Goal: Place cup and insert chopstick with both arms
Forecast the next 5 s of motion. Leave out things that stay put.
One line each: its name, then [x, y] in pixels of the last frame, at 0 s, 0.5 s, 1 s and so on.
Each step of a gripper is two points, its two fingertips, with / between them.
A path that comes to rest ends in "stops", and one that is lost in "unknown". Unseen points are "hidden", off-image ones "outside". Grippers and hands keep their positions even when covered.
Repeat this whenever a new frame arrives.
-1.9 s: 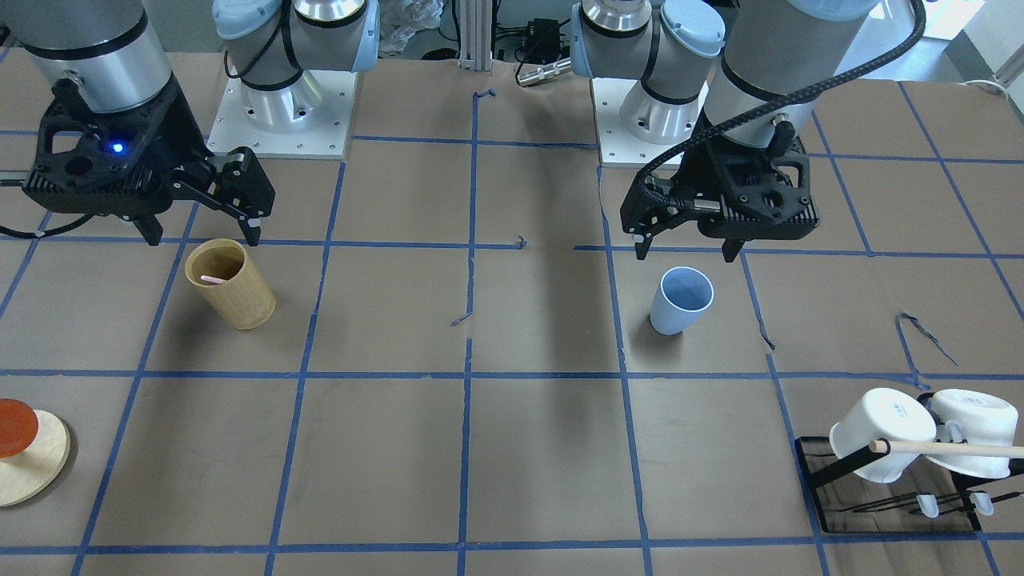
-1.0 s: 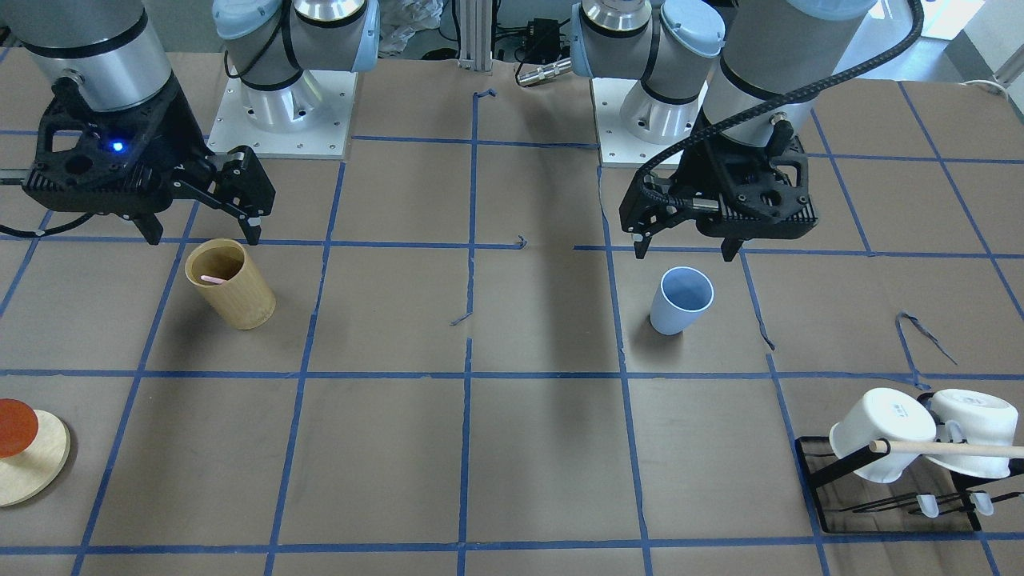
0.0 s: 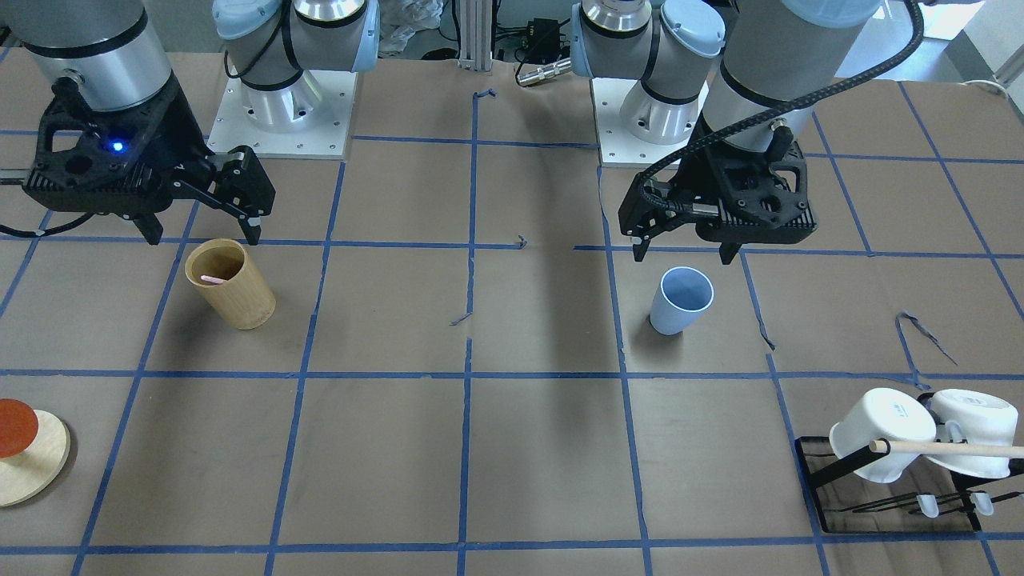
light blue cup: [680, 301] [680, 301] [680, 301] [680, 301] [680, 301] [678, 300] [675, 299] [636, 287] [506, 265] [479, 262] [468, 263]
robot's left gripper: [718, 256]/[640, 254] [713, 251]/[638, 249] [737, 258]/[668, 252] [761, 280]/[702, 274] [743, 284]/[690, 278] [731, 299]/[687, 294] [704, 301]/[701, 301] [652, 283]/[649, 283] [528, 254]/[525, 254] [494, 253]/[491, 254] [495, 255]/[491, 255]
robot's right gripper: [254, 240]/[165, 239] [254, 240]/[165, 239] [254, 240]/[165, 239] [255, 241]/[166, 240] [255, 242]/[166, 241] [255, 241]/[166, 240] [255, 241]/[166, 240] [254, 242]/[165, 241] [247, 248]/[159, 253] [226, 271]/[143, 283] [235, 283]/[161, 297]

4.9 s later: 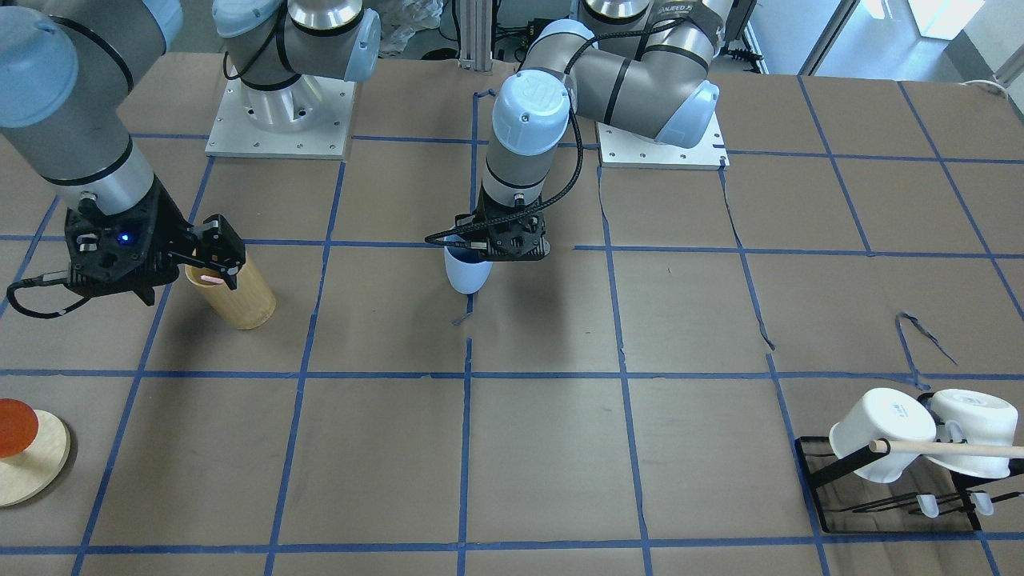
pink chopstick: [227, 288] [231, 288] [235, 288] [234, 284] [205, 250] [221, 231] [311, 237] [401, 243] [454, 235] [465, 229] [471, 231]
robot's left gripper: [494, 255]/[491, 255] [509, 259]/[499, 259] [519, 258]/[498, 259] [627, 267]/[584, 266] [730, 270]/[659, 268] [702, 258]/[627, 259] [695, 249]/[620, 249] stops
robot's right gripper: [232, 283]/[156, 297] [242, 278]/[177, 290] [228, 281]/[202, 286] [214, 282]/[209, 283] [184, 251]/[179, 252] [159, 193]/[152, 194] [225, 186]/[219, 188] [366, 219]/[360, 221] [452, 206]/[447, 207] [471, 201]/[466, 202] [472, 204]/[459, 207]

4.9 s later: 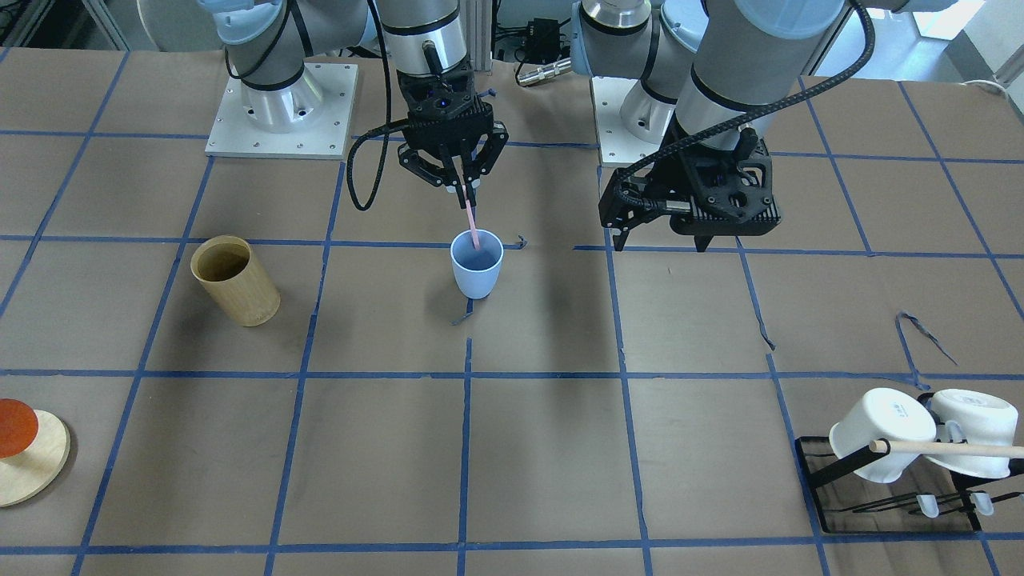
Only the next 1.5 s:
pink chopstick: [472, 226] [466, 253] [464, 266] [464, 266]
robot's right gripper: [470, 204]/[463, 206] [489, 192]/[439, 204] [422, 157]/[341, 164] [289, 190]/[204, 182]

